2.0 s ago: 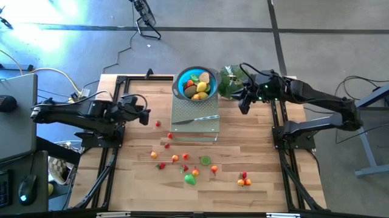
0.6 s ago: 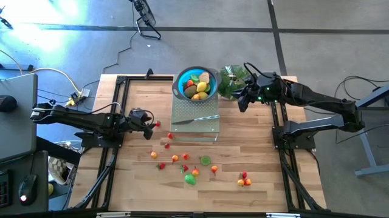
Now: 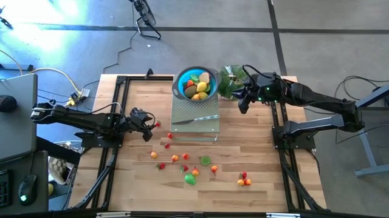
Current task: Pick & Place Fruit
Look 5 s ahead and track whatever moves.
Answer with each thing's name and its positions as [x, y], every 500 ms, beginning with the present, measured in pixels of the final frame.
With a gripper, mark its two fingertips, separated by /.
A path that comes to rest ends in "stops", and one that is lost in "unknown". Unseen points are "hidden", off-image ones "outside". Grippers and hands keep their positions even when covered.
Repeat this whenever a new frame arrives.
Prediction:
small red strawberry: [158, 124] [158, 124] hidden hidden hidden hidden hidden hidden hidden [157, 113] [155, 102]
robot's left gripper: [153, 119]/[157, 125] [153, 119]/[157, 126] [157, 120]/[161, 126] [158, 117]/[163, 122] [158, 116]/[163, 121] [158, 116]/[163, 121] [159, 117]/[164, 121] [159, 117]/[161, 119] [162, 117]/[162, 117] [160, 108]/[160, 108] [154, 95]/[154, 95]

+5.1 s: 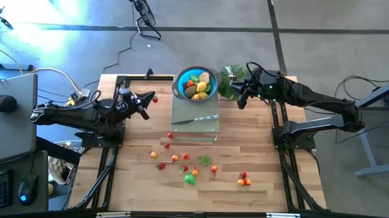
small red strawberry: [155, 100] [167, 88] [184, 80] [188, 82] [186, 83] hidden hidden hidden hidden hidden hidden
robot's left gripper: [155, 93]/[155, 93] [168, 80]/[168, 80] [186, 73]/[186, 73] [190, 75]/[190, 75] [188, 76]/[189, 76] [186, 73]/[189, 76] [181, 78]/[183, 80] [168, 102]/[169, 105] [155, 124]/[157, 127] [146, 139]/[149, 141] [144, 147]/[148, 149]

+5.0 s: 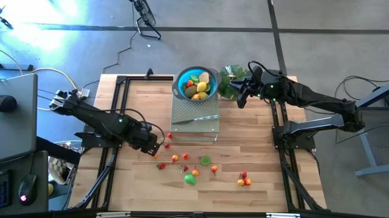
yellow-orange cherry: [154, 155] hidden hidden hidden hidden hidden hidden hidden [164, 111] [167, 101] [175, 84]
robot's left gripper: [144, 147]/[148, 149] [141, 148]/[150, 152] [146, 151]/[155, 154] [148, 154]/[157, 156] [150, 156]/[159, 158] [151, 156]/[156, 158] [152, 158]/[156, 159] [155, 148]/[159, 149] [164, 123]/[166, 124] [169, 103]/[170, 104] [177, 84]/[179, 86]

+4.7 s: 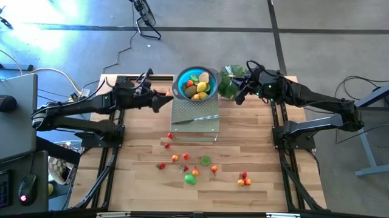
yellow-orange cherry: [169, 94] [179, 77] hidden hidden hidden [185, 82] stops
robot's left gripper: [172, 96]/[173, 97] [180, 78]/[183, 81] [184, 76]/[188, 79] [182, 77]/[186, 80] [181, 76]/[187, 81] [172, 90]/[174, 92] [169, 111]/[169, 111] [164, 129]/[164, 129] [163, 145]/[163, 145] [159, 164]/[159, 164] [154, 164]/[154, 164]

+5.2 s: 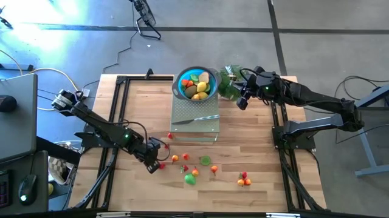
robot's left gripper: [155, 163]/[155, 163] [151, 158]/[155, 163] [153, 156]/[158, 163] [152, 162]/[157, 169] [152, 163]/[157, 171] [153, 162]/[157, 170] [154, 164]/[159, 172] [156, 166]/[158, 170] stops

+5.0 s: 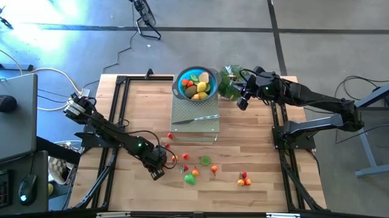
red strawberry with green leaves: hidden hidden hidden [176, 165] [182, 153] [189, 126] [190, 96] [191, 75] [194, 80] [194, 82] hidden
robot's left gripper: [156, 170]/[156, 170] [156, 174]/[156, 174] [160, 178]/[160, 178] [169, 176]/[169, 176] [179, 160]/[179, 160] [186, 133]/[186, 133] [187, 102]/[187, 102] [190, 81]/[190, 81] [191, 86]/[191, 86] [191, 86]/[192, 86] [189, 82]/[191, 84]
robot's right gripper: [233, 86]/[234, 84] [233, 86]/[234, 84] [233, 86]/[234, 84] [233, 87]/[234, 85] [230, 94]/[231, 92] stops

